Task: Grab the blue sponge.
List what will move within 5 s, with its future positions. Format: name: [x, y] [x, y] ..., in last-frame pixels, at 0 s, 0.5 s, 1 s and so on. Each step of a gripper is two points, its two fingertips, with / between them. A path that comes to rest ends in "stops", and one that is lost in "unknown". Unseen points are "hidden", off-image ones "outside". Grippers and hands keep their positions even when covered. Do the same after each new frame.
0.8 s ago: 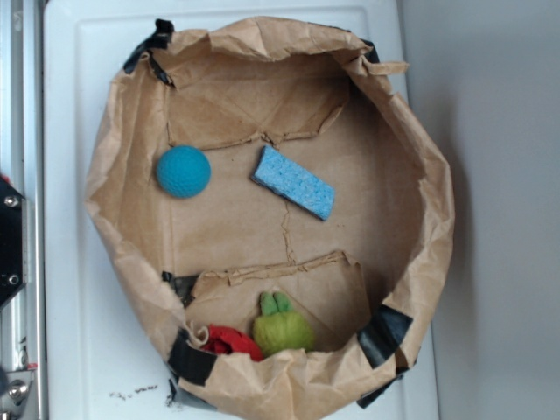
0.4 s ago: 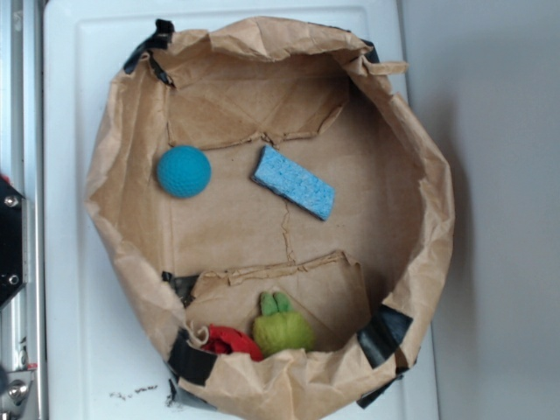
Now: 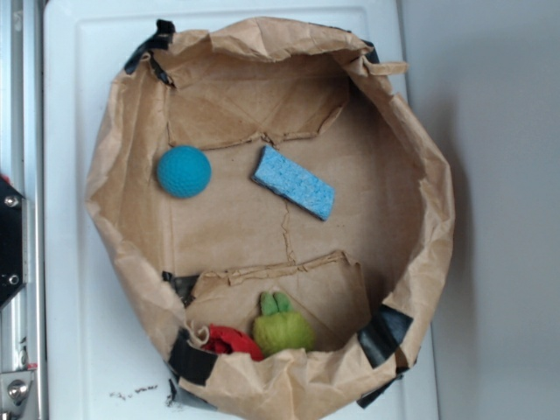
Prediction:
black robot gripper: outside outside outside outside outside [245, 214]/[328, 241] [230, 208]/[311, 236] [222, 194]/[299, 224] [259, 171]/[325, 201] [293, 174]/[352, 199] [313, 175]/[367, 198]

